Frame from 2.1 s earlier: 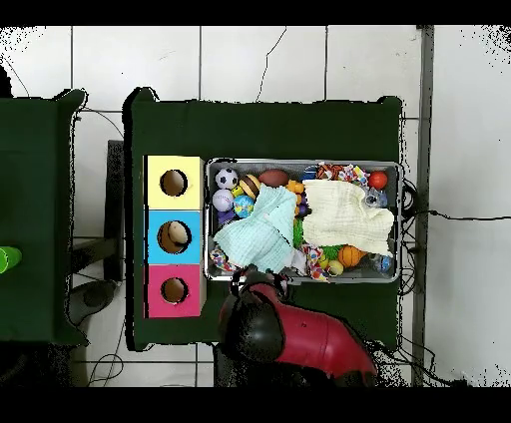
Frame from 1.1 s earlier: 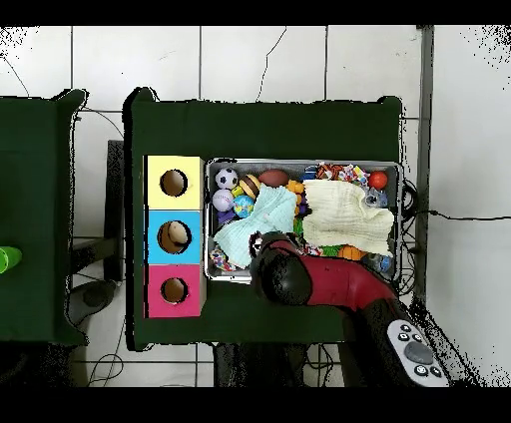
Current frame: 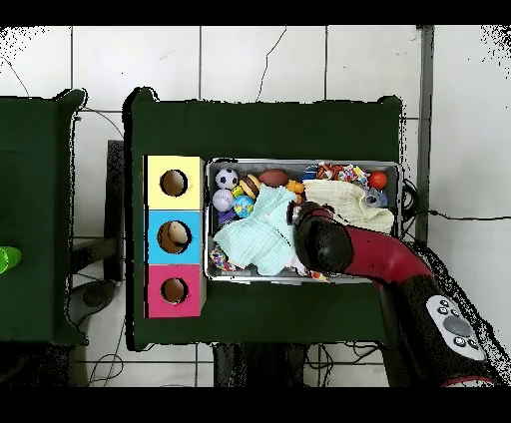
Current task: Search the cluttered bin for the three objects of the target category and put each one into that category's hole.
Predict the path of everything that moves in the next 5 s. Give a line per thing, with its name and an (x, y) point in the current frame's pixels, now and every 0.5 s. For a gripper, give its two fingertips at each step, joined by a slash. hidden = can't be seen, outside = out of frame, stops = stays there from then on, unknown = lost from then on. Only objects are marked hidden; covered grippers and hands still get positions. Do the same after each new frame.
robot gripper: (294, 212)/(326, 215) (289, 216)/(321, 216) (302, 216)/(333, 217) (329, 216)/(360, 218) (347, 216)/(377, 218) (354, 215)/(383, 217) (347, 210)/(376, 212) (347, 206)/(377, 209) (348, 201)/(378, 204) (339, 195)/(369, 197) (337, 197)/(366, 200)

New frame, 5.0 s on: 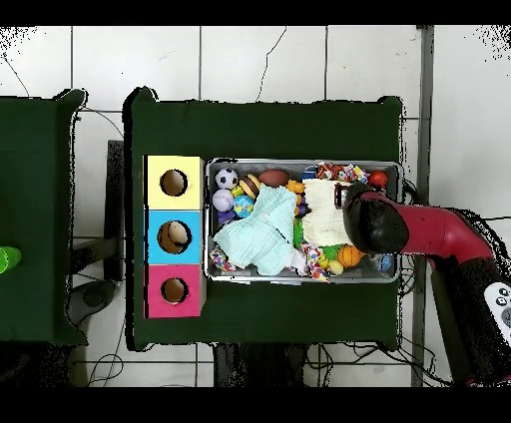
polka-dot cloth: (352, 178) (352, 178) (352, 178) (352, 178) (352, 178) (352, 178) (352, 178) (352, 178) (352, 180) (350, 185) (349, 193)
robot gripper: (337, 197)/(366, 200) (335, 203)/(364, 205) (334, 204)/(363, 206) (336, 203)/(366, 206) (347, 203)/(376, 205) (353, 202)/(382, 205) (349, 199)/(379, 201) (345, 196)/(374, 198) (342, 195)/(370, 198) (340, 200)/(367, 202) (345, 208)/(359, 210)

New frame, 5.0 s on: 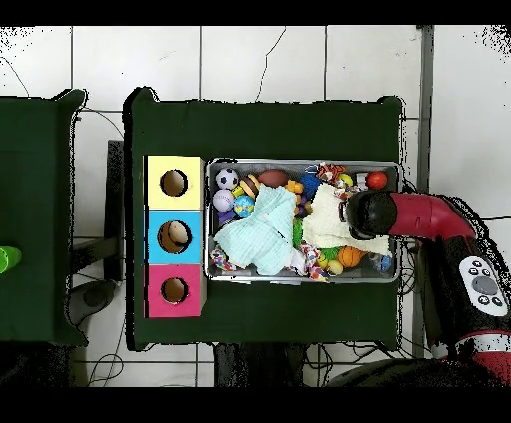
cream cloth: (346, 222) (346, 221) (347, 222) (348, 222) (346, 223) (336, 227) (309, 229) (268, 231) (246, 232) stops
robot gripper: (345, 208)/(359, 210) (352, 205)/(358, 206) (358, 208)/(362, 209) (360, 211)/(365, 212) (357, 216)/(361, 217) (331, 220)/(336, 220) (283, 215)/(288, 215) (235, 214)/(243, 216) (229, 221)/(245, 223) (262, 233)/(291, 236) (326, 235)/(354, 238)

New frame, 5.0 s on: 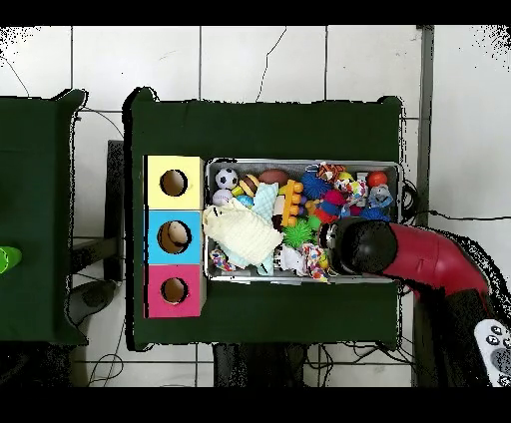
multicoloured plush toy: (328, 208) (328, 208) (328, 208) (328, 208) (324, 208) (319, 211) (314, 214) hidden hidden (312, 215) (312, 215)
robot gripper: (326, 235)/(354, 238) (341, 232)/(369, 235) (335, 231)/(362, 234) (331, 228)/(357, 231) (332, 218)/(356, 221) (331, 212)/(351, 215) (315, 215)/(334, 218) (266, 213)/(285, 216) (200, 223)/(219, 225) (138, 235)/(157, 235) (124, 240)/(143, 239)

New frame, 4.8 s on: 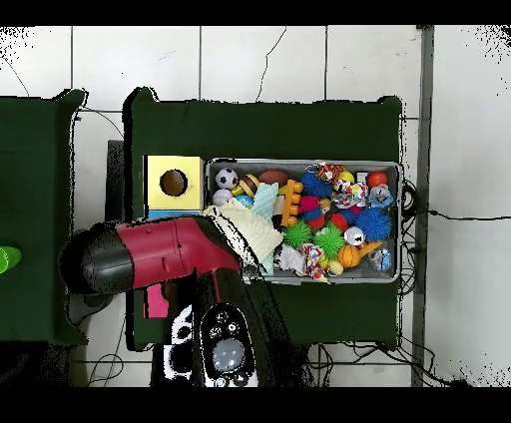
robot gripper: (120, 241)/(139, 239) (133, 239)/(152, 237) (143, 237)/(162, 236) (154, 234)/(173, 234) (159, 233)/(178, 233) (158, 231)/(177, 231) stops

